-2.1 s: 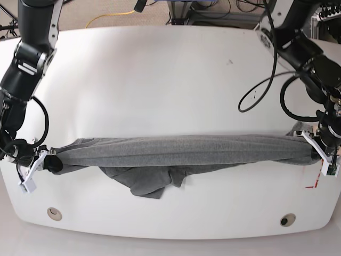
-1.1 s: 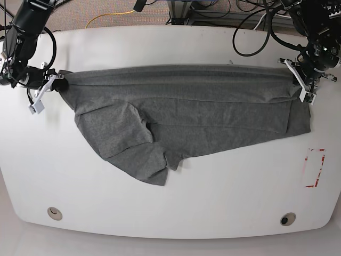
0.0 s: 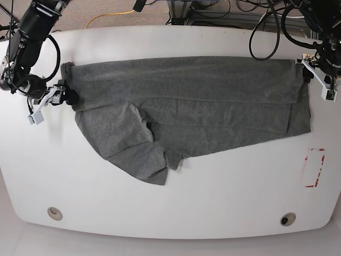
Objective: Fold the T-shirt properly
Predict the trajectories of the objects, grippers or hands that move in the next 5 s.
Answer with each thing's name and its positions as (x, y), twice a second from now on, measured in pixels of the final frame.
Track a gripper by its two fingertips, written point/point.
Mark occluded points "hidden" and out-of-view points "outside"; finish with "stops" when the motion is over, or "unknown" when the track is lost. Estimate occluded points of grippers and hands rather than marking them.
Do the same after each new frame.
robot's left gripper: (325, 92)/(308, 89) (328, 95)/(312, 92) (328, 94)/(311, 91) (328, 94)/(311, 91) (328, 94)/(311, 91) (327, 94)/(311, 92) (326, 95)/(310, 93) (326, 95)/(310, 93) (326, 95)/(310, 93) (326, 95)/(310, 93) (320, 110)/(301, 106)
robot's right gripper: (75, 107)/(62, 107) (90, 110)/(78, 112) (92, 104)/(80, 106) (85, 111)/(70, 114) (89, 105)/(76, 107) (86, 112)/(77, 114) (90, 113)/(73, 116) (87, 106)/(71, 109) (92, 108)/(76, 112) (97, 108)/(82, 112) (91, 107)/(91, 107)

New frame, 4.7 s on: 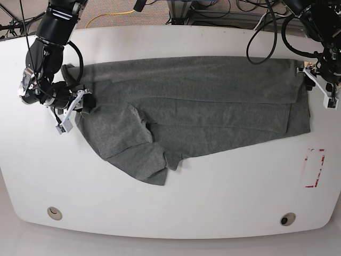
gray T-shirt: (180, 106) (180, 106) (180, 106) (180, 106) (180, 106) (180, 106) (180, 106) (184, 103) (190, 99) (195, 94) (200, 89)
robot's left gripper: (327, 97)/(310, 95) (316, 116)/(293, 110) (306, 110)/(285, 107) (294, 110)/(274, 106) (292, 109)/(277, 106) (286, 108)/(285, 107) (294, 107)/(293, 107) (306, 93)/(305, 92) (313, 85)/(312, 85) (325, 68)/(324, 67) (327, 48)/(326, 48)
robot's right gripper: (94, 109)/(85, 111) (91, 107)/(91, 107) (92, 107)/(91, 108) (91, 107)/(91, 108) (91, 108)/(90, 108) (91, 108)/(90, 108) (91, 108)/(90, 108) (81, 108)/(80, 108) (83, 102)/(82, 102) (86, 99)/(85, 99) (87, 95)/(87, 95)

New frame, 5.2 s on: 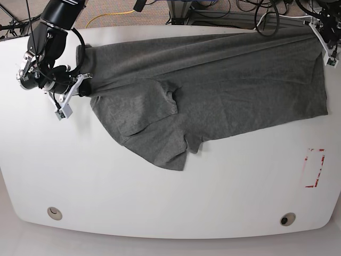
gray T-shirt: (202, 87) (202, 86) (201, 86) (196, 89) (190, 93) (189, 94) (192, 94) (193, 93) (193, 93) (188, 94) (184, 95)
robot's left gripper: (325, 44)/(324, 43) (334, 42)/(317, 36) (332, 65)/(315, 60) (315, 69)/(299, 65) (307, 95)/(291, 90) (304, 105)/(289, 97) (320, 95)/(305, 87) (339, 95)/(323, 89) outside/(339, 110) (332, 127)/(313, 128) (318, 131)/(299, 133)
robot's right gripper: (87, 94)/(87, 95) (83, 82)/(77, 84) (80, 90)/(63, 92) (86, 113)/(68, 114) (99, 120)/(82, 121) (99, 125)/(82, 126) (109, 144)/(93, 141) (127, 144)/(114, 144) (119, 140)/(119, 140) (109, 138)/(108, 138) (102, 138)/(101, 138)

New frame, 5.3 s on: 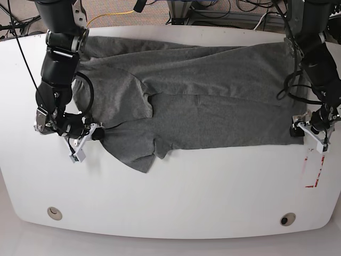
gray T-shirt: (181, 97) (180, 97) (180, 105) (180, 110) (177, 101) (173, 90) (171, 84) stops
robot's left gripper: (313, 138)/(295, 140) (286, 146)/(285, 146) (294, 154)/(293, 154) (297, 155)/(296, 155) (301, 132)/(300, 132) (305, 112)/(304, 111) (302, 97)/(300, 96) (309, 98)/(290, 90) (311, 105)/(293, 97) (306, 98)/(289, 91) (303, 94)/(286, 88)
robot's right gripper: (101, 138)/(101, 138) (101, 138)/(100, 138) (90, 154)/(89, 155) (85, 145)/(84, 145) (72, 128)/(71, 129) (72, 108)/(71, 109) (72, 92)/(71, 92) (70, 92)/(46, 97) (102, 113)/(80, 119) (123, 124)/(104, 128) (130, 123)/(127, 123)

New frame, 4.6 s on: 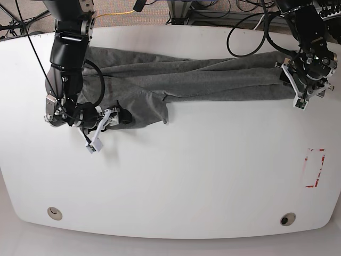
robot's left gripper: (305, 97)/(288, 90) (302, 94)/(286, 88) (296, 95)/(281, 90) (295, 95)/(279, 90) (294, 99)/(279, 92) (294, 99)/(279, 93) (295, 104)/(280, 97) (307, 111)/(289, 105) (320, 104)/(301, 103) (306, 95)/(288, 96) (289, 94)/(287, 94)
robot's right gripper: (128, 123)/(109, 128) (128, 123)/(127, 123) (113, 117)/(113, 117) (105, 91)/(105, 91) (96, 76)/(95, 77) (86, 72)/(70, 75) (96, 78)/(79, 82) (111, 79)/(106, 80) (114, 81)/(108, 82) stops

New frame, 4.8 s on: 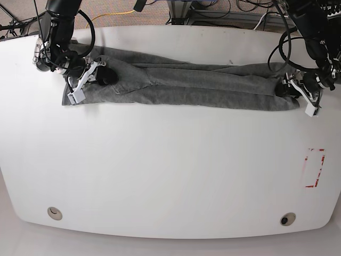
gray T-shirt: (173, 81) (175, 84) (166, 83) (153, 80) (148, 80) stops
robot's left gripper: (292, 99)/(278, 98) (298, 97)/(296, 96) (258, 107)/(256, 106) (211, 108)/(209, 106) (183, 106)/(181, 104) (179, 105)/(171, 96) (160, 115)/(149, 96) (209, 120)/(195, 105) (224, 102)/(210, 89) stops
robot's right gripper: (114, 81)/(108, 82) (115, 82)/(109, 83) (114, 82)/(109, 83) (114, 83)/(109, 83) (116, 84)/(111, 85) (117, 84)/(111, 85) (117, 84)/(111, 85) (116, 87)/(111, 88) (112, 101)/(95, 105) (59, 90)/(47, 83) (78, 92)/(67, 86)

